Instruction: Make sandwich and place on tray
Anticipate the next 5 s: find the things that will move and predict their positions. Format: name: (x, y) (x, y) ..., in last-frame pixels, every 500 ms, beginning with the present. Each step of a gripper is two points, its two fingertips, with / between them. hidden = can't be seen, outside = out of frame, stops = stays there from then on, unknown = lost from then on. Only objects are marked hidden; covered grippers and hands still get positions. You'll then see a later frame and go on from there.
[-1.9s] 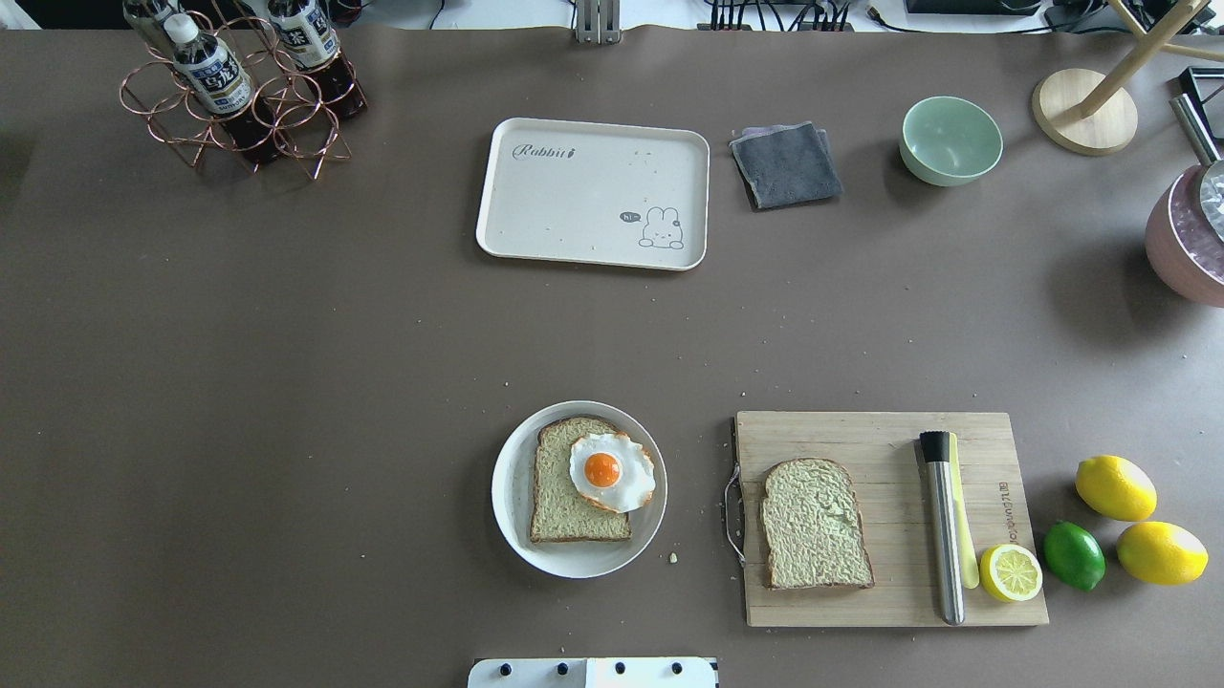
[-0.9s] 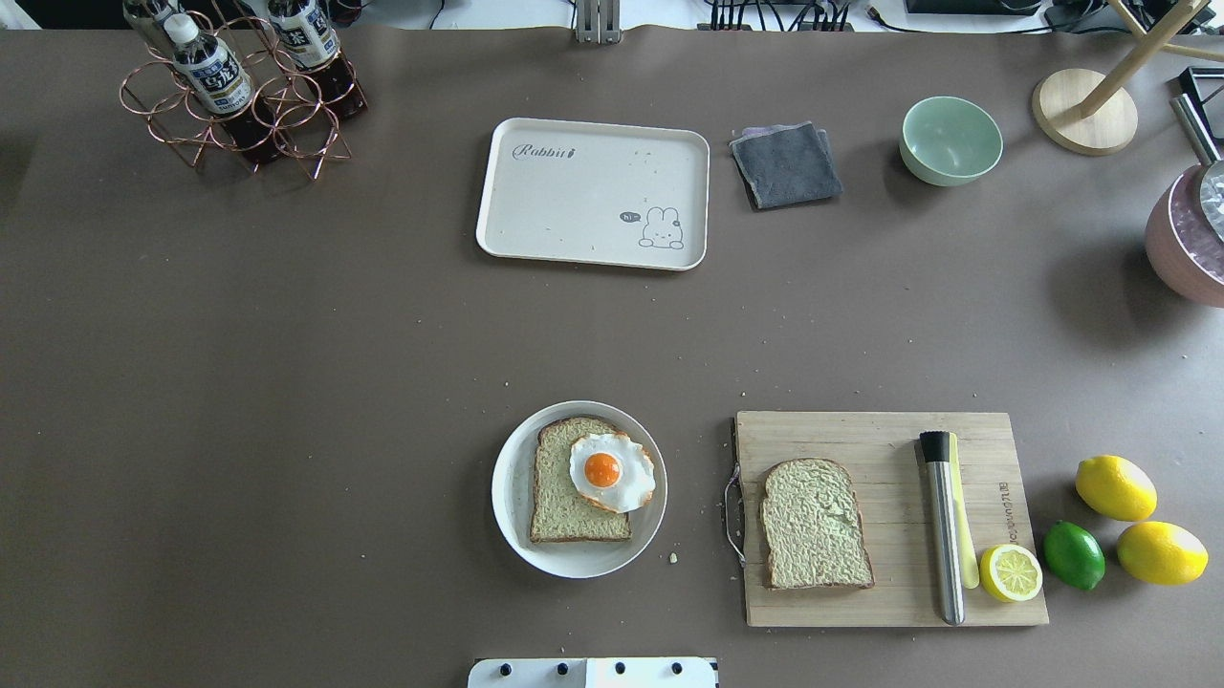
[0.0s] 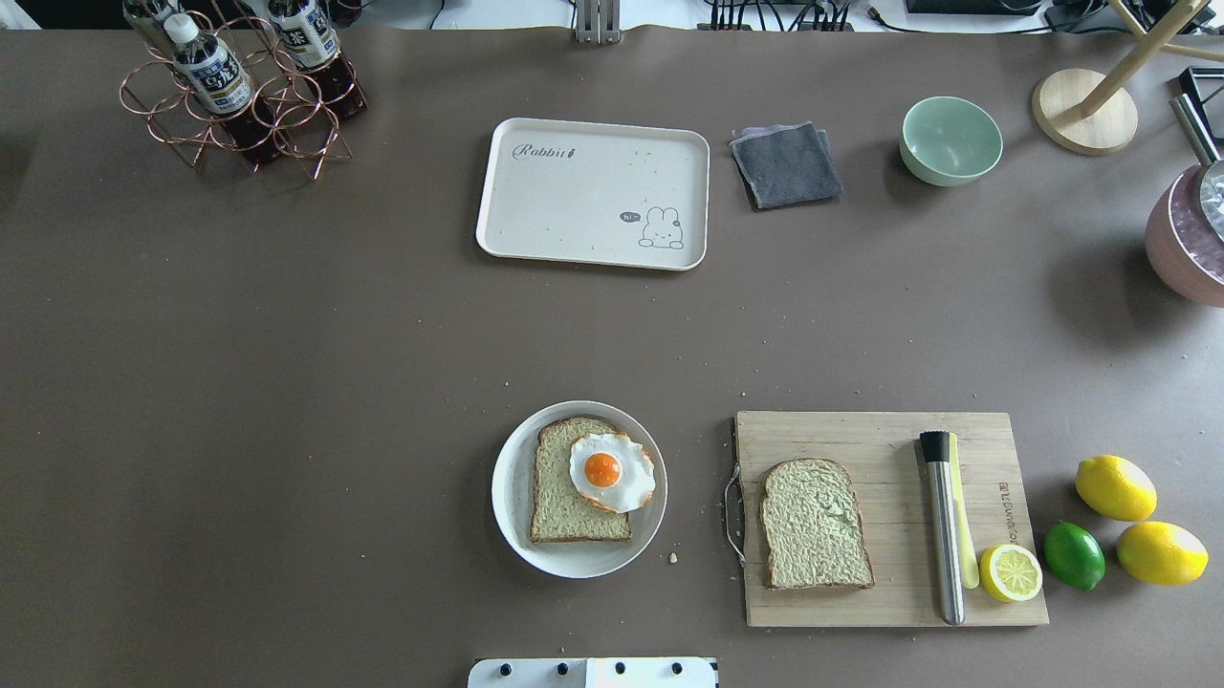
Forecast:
plain bread slice: (817, 524) (817, 524) (817, 524) (817, 524) (817, 524) (817, 524) (817, 524) (817, 524) (817, 524) (817, 522) (792, 497)
robot's left gripper: outside outside (5, 226)/(78, 211) (183, 271)/(255, 247) (227, 297)/(298, 270) (229, 298)/(300, 271) stops
robot's right gripper: outside (1210, 205)/outside (1092, 208)/(1165, 206) (994, 252)/(1066, 253) (875, 346)/(943, 348) (818, 439)/(884, 436) (821, 482)/(886, 475) (820, 489)/(882, 482) (817, 498)/(872, 491) (822, 501)/(852, 498) (831, 492)/(843, 491)

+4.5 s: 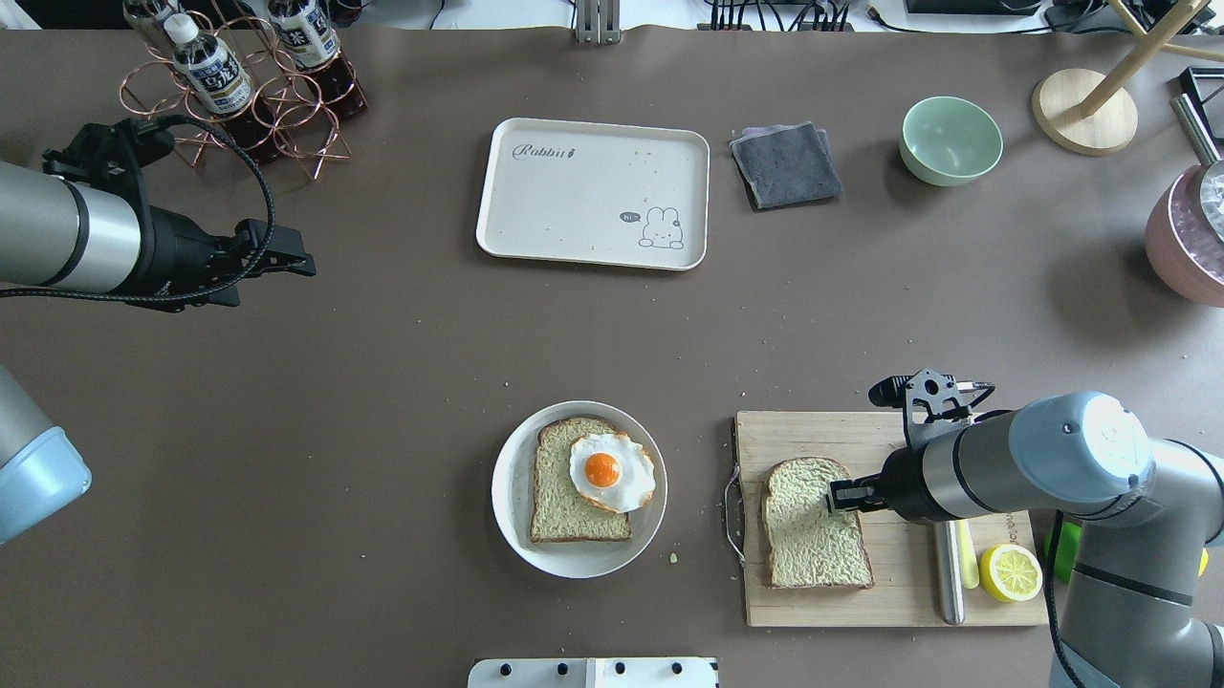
plain bread slice: (817, 522) (791, 496) (765, 469) (742, 445) (680, 454) (597, 470) stops
robot's left gripper: (236, 295)/(307, 267) (237, 294)/(308, 267) (238, 293)/(308, 266) (238, 294)/(308, 267) (236, 294)/(306, 266) (237, 296)/(307, 269) (241, 299)/(311, 272) (242, 300)/(312, 273) (283, 313)/(352, 286) (366, 394)/(434, 368) (423, 470)/(488, 448)
robot's right gripper: (823, 501)/(851, 498) (832, 491)/(843, 490) (838, 455)/(847, 455) (761, 426)/(767, 426) (657, 431)/(663, 431) (633, 453)/(639, 453) (626, 455)/(632, 454) (604, 449)/(645, 446) (607, 406)/(680, 407) (675, 348)/(747, 354) (733, 311)/(804, 317)

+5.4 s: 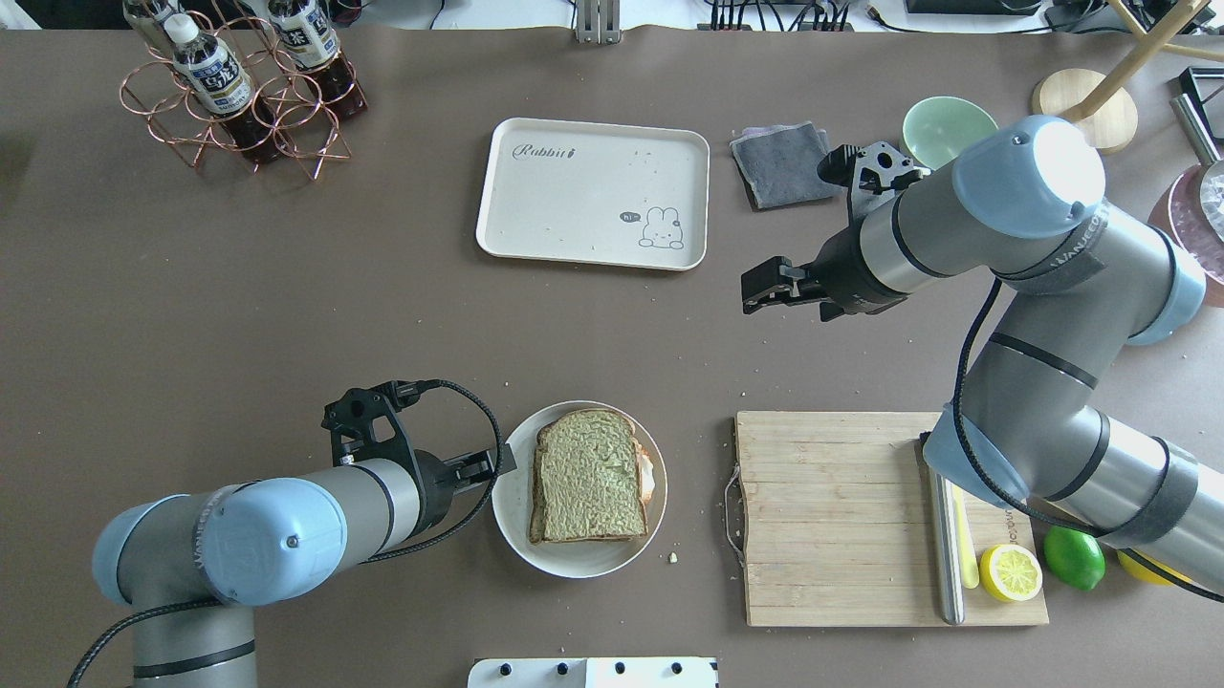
plain bread slice: (589, 476) (589, 476) (589, 476) (589, 427) (589, 377) (595, 273) (602, 188) (604, 164) stops
round white plate: (579, 489) (579, 489) (579, 489) (578, 443) (576, 395) (584, 292) (590, 206) (589, 180) stops
brown-crusted bread slice: (581, 482) (581, 482) (581, 482) (581, 436) (580, 389) (587, 287) (593, 203) (595, 178) stops
fried egg: (612, 472) (612, 472) (612, 472) (611, 423) (610, 371) hidden hidden hidden hidden hidden hidden
robot's left gripper: (453, 480)/(507, 462) (466, 486)/(513, 469) (484, 492)/(507, 484) (505, 485)/(507, 484) (495, 432)/(497, 431) (496, 294)/(498, 293) (519, 231)/(520, 230) (523, 216)/(524, 214) (508, 217)/(527, 200) (461, 229)/(513, 189) (353, 263)/(418, 226)
robot's right gripper: (752, 306)/(822, 312) (755, 307)/(826, 314) (757, 307)/(827, 314) (760, 309)/(830, 316) (764, 311)/(834, 317) (775, 317)/(846, 324) (775, 318)/(846, 324) (775, 317)/(845, 323) (773, 316)/(843, 322) (772, 313)/(842, 320) (791, 297)/(862, 306)

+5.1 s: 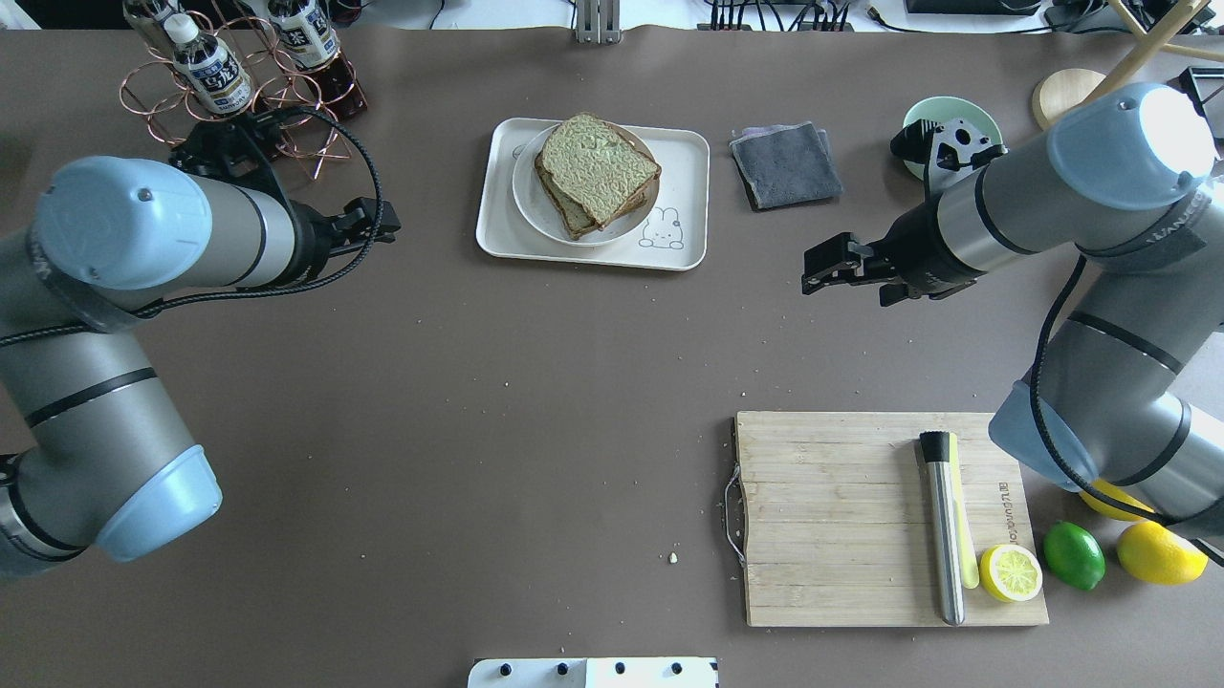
robot's left gripper: (320, 266)/(389, 232) (103, 198)/(196, 190) outside outside outside outside stops
robot's right gripper: (800, 289)/(871, 298) (895, 250)/(970, 249) (1107, 238)/(1184, 219) outside outside outside outside stops

